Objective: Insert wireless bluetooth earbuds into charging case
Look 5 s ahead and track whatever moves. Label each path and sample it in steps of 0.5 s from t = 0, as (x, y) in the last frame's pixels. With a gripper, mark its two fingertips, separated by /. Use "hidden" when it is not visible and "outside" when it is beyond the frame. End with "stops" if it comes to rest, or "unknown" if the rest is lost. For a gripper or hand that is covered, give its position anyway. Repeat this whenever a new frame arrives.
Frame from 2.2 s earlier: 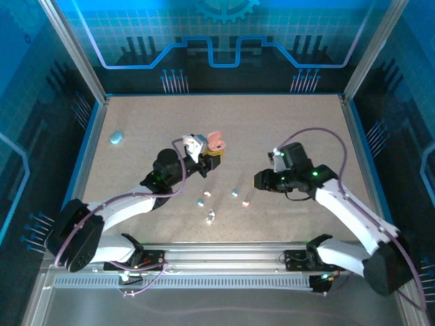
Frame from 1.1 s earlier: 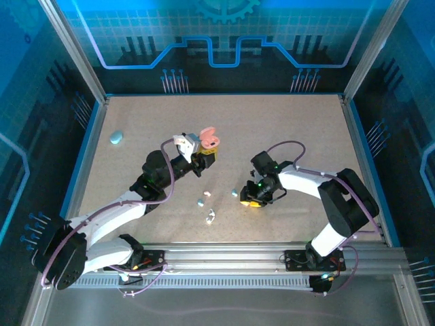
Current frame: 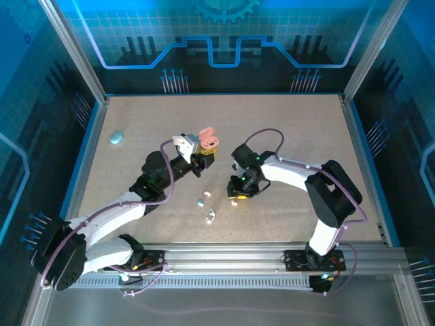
pink charging case: (208, 139) (200, 138) (193, 138) (203, 144) (223, 148) (231, 152) stops
pink earbud: (235, 202) (235, 203) (235, 203) (239, 179) (243, 160) (240, 156) (237, 157) stops
robot's left gripper: (209, 140)/(215, 146) (194, 139)/(202, 145) (193, 139)/(201, 145) (203, 146)/(210, 152) (226, 150)/(229, 158) (234, 154)/(236, 163) stops
robot's right gripper: (231, 195)/(238, 196) (229, 198)/(236, 198) (231, 201)/(236, 200) (236, 173)/(239, 175) (242, 152)/(242, 154) (238, 149)/(239, 151) (236, 151)/(238, 152) stops

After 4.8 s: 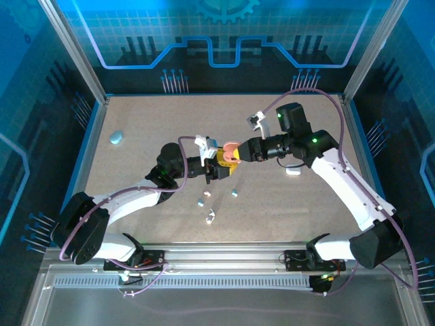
pink charging case: (232, 152) (232, 152) (232, 153) (232, 152) (232, 152) (232, 151) (232, 150) (232, 150) (232, 149) (205, 139) (196, 139)
pink earbud: (235, 158) (234, 158) (234, 158) (235, 158) (235, 157) (236, 157) (236, 156) (236, 156) (235, 155) (210, 142) (201, 142)
robot's left gripper: (235, 155)/(238, 163) (235, 155)/(238, 163) (235, 155)/(238, 163) (235, 155)/(238, 163) (235, 153)/(238, 161) (235, 152)/(238, 161) (235, 153)/(238, 161) (235, 153)/(238, 161) (235, 151)/(238, 160) (211, 140)/(216, 148) (196, 139)/(203, 147)
robot's right gripper: (234, 152)/(238, 152) (233, 153)/(239, 153) (232, 155)/(239, 153) (234, 154)/(240, 152) (239, 151)/(246, 149) (239, 150)/(242, 150) (238, 148)/(242, 147) (237, 148)/(242, 148) (239, 147)/(245, 147) (246, 156)/(253, 159) (204, 180)/(212, 180)

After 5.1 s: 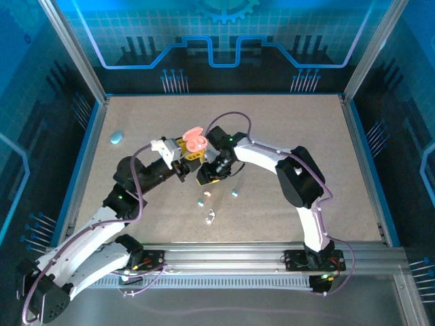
pink charging case: (195, 139) (196, 139) (197, 140) (197, 140) (199, 140) (206, 142) (220, 145) (237, 147) (241, 149) stops
pink earbud: (200, 143) (201, 143) (202, 143) (203, 143) (204, 143) (211, 145) (225, 148) (240, 149) hidden hidden hidden
pink earbud: (207, 194) hidden hidden hidden hidden hidden (244, 159) (246, 151) hidden hidden hidden
robot's left gripper: (196, 140)/(203, 148) (197, 141)/(204, 149) (198, 141)/(205, 149) (199, 141)/(205, 149) (200, 141)/(206, 149) (203, 142)/(209, 150) (223, 150)/(229, 158) (236, 146)/(243, 154) (240, 147)/(247, 154) stops
robot's right gripper: (200, 183)/(208, 182) (199, 193)/(206, 190) (203, 196)/(210, 194) (206, 197)/(211, 195) (207, 196)/(211, 195) (221, 181)/(224, 181) (252, 144)/(256, 145) (245, 145)/(249, 146) (241, 146)/(245, 147) stops

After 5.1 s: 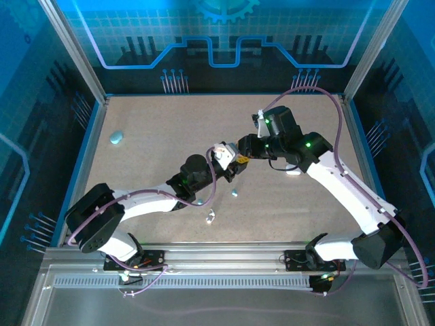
robot's left gripper: (242, 147)/(249, 154) (243, 147)/(249, 154) (244, 146)/(250, 153) (248, 151)/(253, 160) (244, 147)/(249, 156) (245, 147)/(250, 157) (240, 144)/(249, 159) (212, 141)/(228, 155) (193, 142)/(211, 149) (192, 143)/(211, 149) (198, 144)/(215, 150)
robot's right gripper: (239, 145)/(244, 146) (238, 145)/(245, 146) (247, 139)/(255, 141) (246, 127)/(257, 130) (246, 142)/(255, 147) (242, 148)/(245, 151) (244, 146)/(246, 149) (246, 146)/(249, 150) (234, 145)/(237, 148) (239, 145)/(249, 151) (291, 139)/(302, 148)

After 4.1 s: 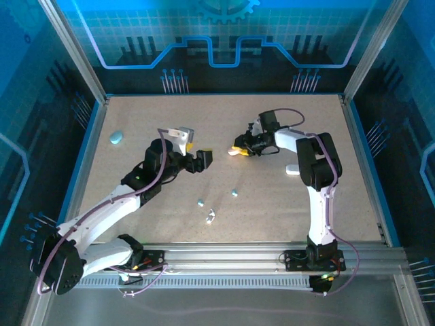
white charging case: (293, 170) (293, 170) (292, 170) (290, 172) (285, 175) (284, 175) (271, 174) (267, 173) (267, 176) (263, 182) (262, 183)
robot's left gripper: (192, 143)/(210, 150) (193, 143)/(211, 150) (199, 144)/(216, 150) (200, 145)/(217, 152) (202, 144)/(218, 150) stops
robot's right gripper: (234, 146)/(238, 150) (244, 140)/(256, 146) (291, 146)/(301, 154) (287, 159)/(296, 167) (277, 167)/(288, 174) (280, 166)/(292, 172) (266, 173)/(278, 179) (259, 155)/(271, 160) (259, 164)/(270, 168) (257, 176)/(269, 179) (255, 180)/(270, 181)

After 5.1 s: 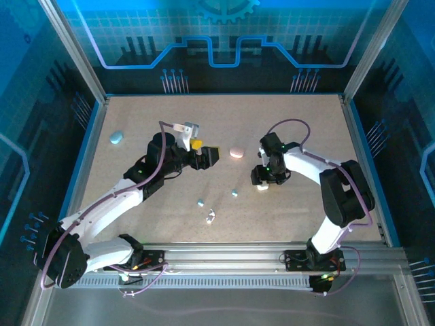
white charging case: (262, 183) (259, 172) (256, 161) (253, 149) (251, 150) (249, 151) (249, 152) (244, 155) (242, 154) stops
robot's left gripper: (201, 142)/(219, 149) (201, 142)/(218, 148) (210, 139)/(223, 145) (239, 141)/(247, 151) (248, 149)/(253, 155) (250, 150)/(255, 156) (251, 152)/(254, 155) (240, 156)/(241, 160) stops
robot's right gripper: (256, 181)/(270, 181) (258, 184)/(268, 183) (257, 156)/(266, 153) (253, 153)/(261, 145) (249, 156)/(256, 146) (251, 156)/(258, 146) (251, 156)/(259, 145) (258, 153)/(268, 143) (246, 158)/(253, 149) (250, 145)/(256, 139) (250, 149)/(255, 139)

